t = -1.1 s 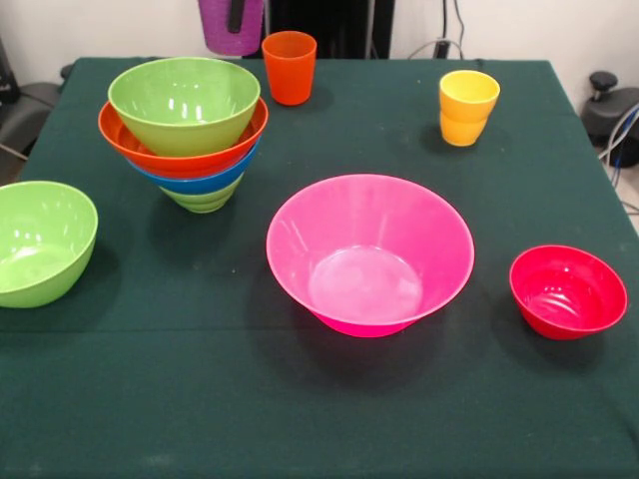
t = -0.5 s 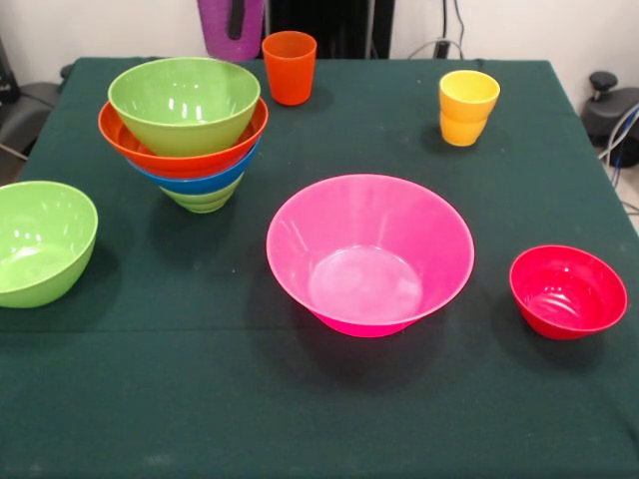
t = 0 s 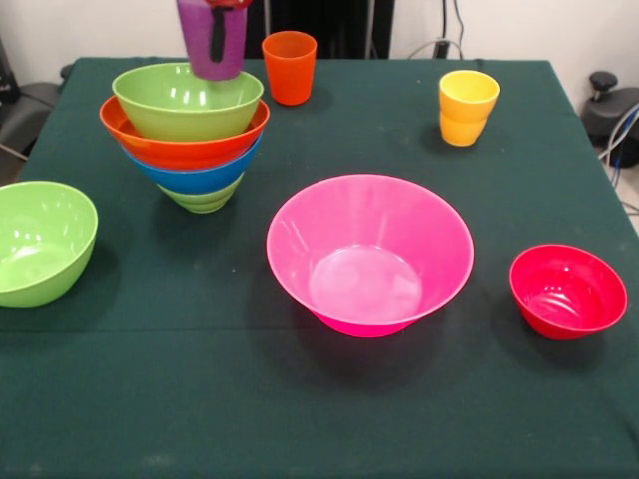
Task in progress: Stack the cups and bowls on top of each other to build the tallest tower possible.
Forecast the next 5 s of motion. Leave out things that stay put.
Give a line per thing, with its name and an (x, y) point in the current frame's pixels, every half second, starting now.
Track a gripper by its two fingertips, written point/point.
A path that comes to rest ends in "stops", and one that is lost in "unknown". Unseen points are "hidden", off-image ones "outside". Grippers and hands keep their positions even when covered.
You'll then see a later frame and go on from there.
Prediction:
purple cup: (213, 36) (187, 49) (179, 60) (175, 69) (174, 82) (171, 89) (164, 91) (159, 92) (166, 91) (180, 91) (194, 93)
large green bowl: (188, 105) (192, 106) (192, 106) (192, 106) (188, 105) (181, 104) (178, 104) (176, 104) (177, 104) (187, 107) (201, 110)
orange bowl: (185, 126) (185, 126) (185, 126) (185, 126) (184, 125) (182, 125) (180, 124) (180, 124) (181, 124) (191, 127) (203, 131)
blue bowl: (191, 154) (191, 154) (191, 154) (191, 154) (191, 153) (189, 153) (187, 152) (187, 152) (188, 152) (195, 154) (204, 158)
robot gripper: (216, 61)/(220, 36) (189, 77)/(194, 51) (182, 88)/(187, 62) (178, 99)/(183, 72) (178, 113)/(183, 86) (176, 121)/(181, 94) (171, 122)/(176, 95) (166, 123)/(171, 96) (175, 122)/(179, 95) (193, 125)/(192, 97) (207, 127)/(204, 99)

